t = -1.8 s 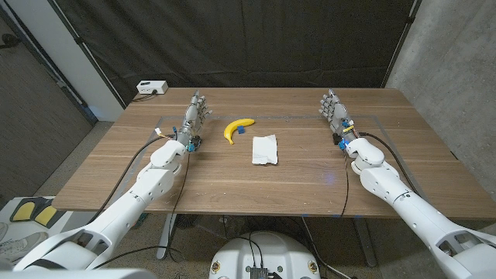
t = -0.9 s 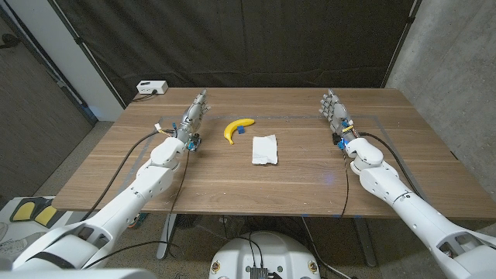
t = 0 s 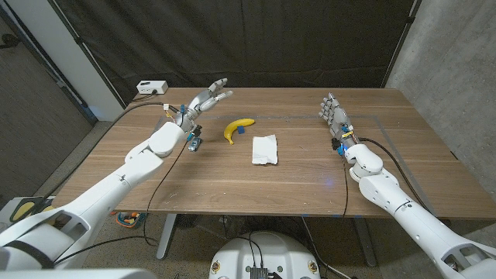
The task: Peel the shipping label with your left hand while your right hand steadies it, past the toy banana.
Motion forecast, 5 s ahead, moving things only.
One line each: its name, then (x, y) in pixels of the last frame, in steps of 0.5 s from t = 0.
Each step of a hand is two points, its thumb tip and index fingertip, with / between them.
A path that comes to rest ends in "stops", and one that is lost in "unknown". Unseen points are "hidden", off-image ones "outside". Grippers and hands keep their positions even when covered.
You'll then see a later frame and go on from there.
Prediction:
left hand: (233, 92)/(226, 80) (244, 102)/(242, 83) (253, 114)/(255, 89) (255, 126)/(264, 100) (255, 136)/(269, 112) (252, 144)/(268, 122) (251, 152)/(269, 133) (252, 157)/(269, 141) (253, 162)/(270, 146) (253, 166)/(270, 151) (253, 168)/(268, 155)

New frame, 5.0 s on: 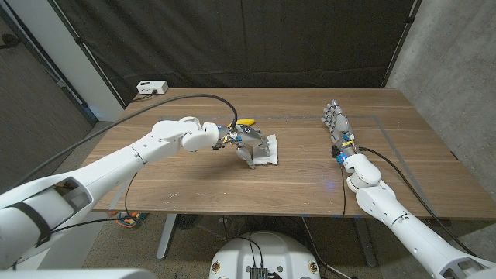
white paper shipping label: (265, 150) (267, 149) (260, 145) (255, 134) (249, 114) (253, 107) (264, 105) (270, 104) (276, 104) (281, 104) (283, 104)
left hand: (253, 168)/(268, 155) (258, 159)/(266, 156) (255, 154)/(260, 150) (253, 142)/(257, 137) (248, 121)/(251, 115) (250, 115)/(254, 109) (261, 112)/(264, 107) (267, 111)/(270, 105) (272, 111)/(275, 105) (277, 111)/(279, 105) (278, 111)/(281, 105)
right hand: (336, 107)/(333, 100) (336, 107)/(334, 100) (336, 107)/(334, 99) (335, 107)/(332, 99) (330, 107)/(328, 99) (325, 106)/(321, 97) (320, 102)/(314, 94) (313, 99)/(307, 94) (306, 98)/(301, 94) (300, 97)/(295, 93) (296, 97)/(292, 93)

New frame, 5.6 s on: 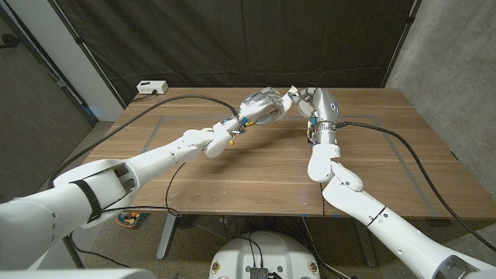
left hand: (280, 111)/(282, 105) (278, 110)/(281, 104) (277, 108)/(280, 103) (276, 106)/(279, 101) (278, 107)/(280, 101) (282, 108)/(282, 101) (282, 103)/(281, 96) (279, 95)/(279, 89) (277, 87)/(276, 82) (281, 85)/(281, 81) (281, 89)/(283, 81)

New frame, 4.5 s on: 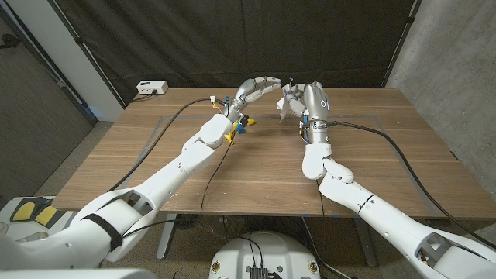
white paper shipping label: (285, 102) (284, 101) (282, 100) (283, 100) (284, 101) (279, 103) (280, 105) (277, 103) (275, 100) (276, 96) (282, 93)
left hand: (281, 85)/(281, 81) (281, 89)/(283, 81) (279, 88)/(285, 84) (281, 89)/(287, 84) (280, 88)/(286, 84) (278, 89)/(283, 85) (278, 90)/(281, 87) (277, 89)/(279, 86) (276, 90)/(279, 87) (273, 89)/(277, 87) (270, 89)/(273, 87)
right hand: (289, 97)/(286, 91) (288, 96)/(285, 90) (287, 95)/(285, 89) (287, 95)/(285, 89) (285, 95)/(285, 89) (285, 94)/(285, 88) (285, 93)/(285, 88) (286, 92)/(284, 86) (289, 90)/(287, 85) (295, 89)/(294, 84) (302, 89)/(301, 82)

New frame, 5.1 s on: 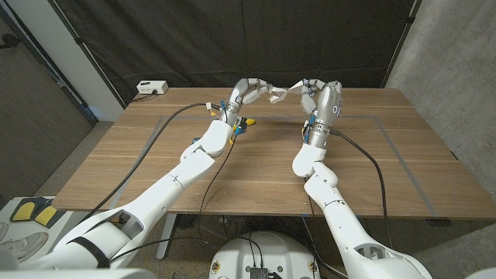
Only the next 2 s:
white paper shipping label: (283, 92) (284, 92) (283, 90) (294, 119) (298, 136)
left hand: (269, 88)/(272, 87) (266, 88)/(269, 86) (264, 85)/(267, 82) (266, 79)/(262, 69) (263, 81)/(258, 67)
right hand: (304, 88)/(303, 82) (306, 90)/(305, 84) (305, 87)/(305, 81) (302, 78)/(322, 67) (301, 78)/(323, 67)

